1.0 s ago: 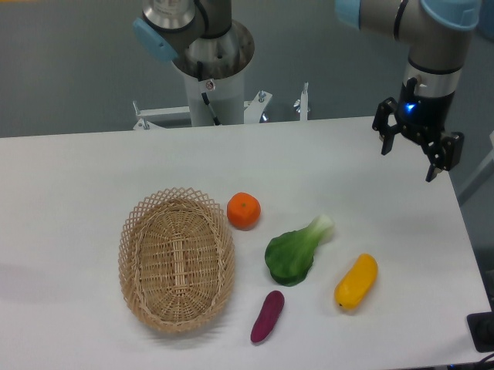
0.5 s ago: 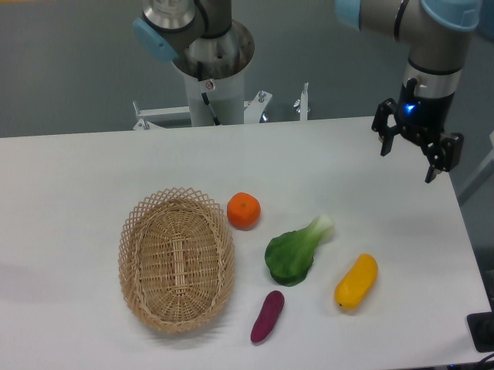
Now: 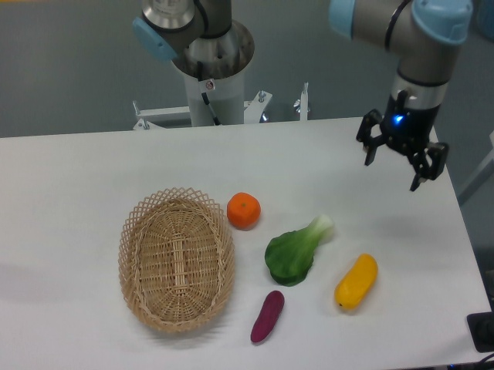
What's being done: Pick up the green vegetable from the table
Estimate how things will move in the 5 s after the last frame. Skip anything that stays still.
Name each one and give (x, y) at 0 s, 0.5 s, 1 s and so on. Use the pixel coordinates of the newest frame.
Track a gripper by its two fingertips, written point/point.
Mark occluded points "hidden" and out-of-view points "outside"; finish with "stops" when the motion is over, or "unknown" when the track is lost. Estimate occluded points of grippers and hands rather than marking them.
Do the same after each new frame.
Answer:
green bok choy: (296, 253) (296, 253) (296, 253) (296, 253) (296, 253) (296, 253) (296, 253) (298, 255) (308, 256) (322, 254) (343, 242)
gripper: (413, 185)/(370, 163) (374, 215)/(336, 193) (355, 221)/(321, 199) (338, 225)/(307, 202) (339, 232)/(310, 210) (337, 233)/(310, 213) (333, 234)/(313, 219) (332, 234)/(318, 223) (340, 234)/(326, 224) (360, 228)/(345, 219) (381, 214)/(362, 207)

